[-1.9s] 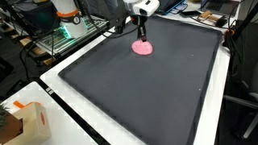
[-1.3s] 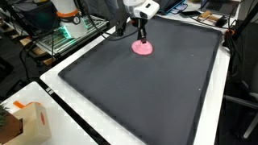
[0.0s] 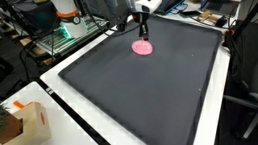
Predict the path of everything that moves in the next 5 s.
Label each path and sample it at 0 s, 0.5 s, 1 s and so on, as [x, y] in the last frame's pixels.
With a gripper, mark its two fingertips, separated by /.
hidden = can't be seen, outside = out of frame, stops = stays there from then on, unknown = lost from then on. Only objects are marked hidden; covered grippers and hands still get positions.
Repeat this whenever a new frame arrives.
thin wooden stick: [142, 39] [143, 32] [143, 25] [142, 19] [140, 15] [139, 14] [139, 14] [141, 16] [144, 19] hidden hidden
gripper: [146, 40]/[145, 37] [147, 33]/[146, 30] [147, 23]/[147, 20] [147, 16]/[146, 14] [145, 13]/[144, 11] [144, 12]/[144, 10] [144, 12]/[144, 10] [145, 15]/[145, 11] [147, 21]/[148, 16] [143, 28]/[144, 23] [136, 36]/[137, 31]

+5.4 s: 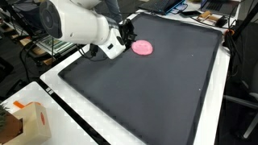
thin wooden stick: [133, 41] [134, 43] [134, 44] [137, 44] hidden [143, 30] [144, 26] [145, 23] stops
gripper: [134, 41]/[134, 36] [133, 45]/[133, 40] [133, 46]/[134, 41] [136, 46]/[137, 41] [141, 42]/[142, 38] [147, 32]/[147, 28] [148, 26]/[149, 23] [150, 21]/[149, 19] [150, 21]/[150, 18] [150, 21]/[149, 18] [148, 18]/[147, 17]

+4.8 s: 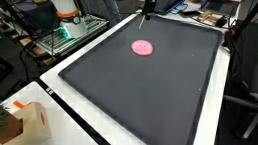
thin wooden stick: [142, 22] [145, 24] [148, 26] [150, 28] [151, 29] [151, 30] [152, 29] [153, 28] [151, 27] [148, 25] [145, 24]
gripper: [148, 20]/[147, 18] [151, 17]/[149, 16] [155, 24]/[153, 23] [156, 27]/[154, 27] [156, 30]/[154, 29] [156, 30]/[154, 30] [157, 30]/[156, 30] [160, 28]/[158, 27] [159, 26]/[158, 25] [154, 24]/[153, 22] [149, 23]/[149, 21]

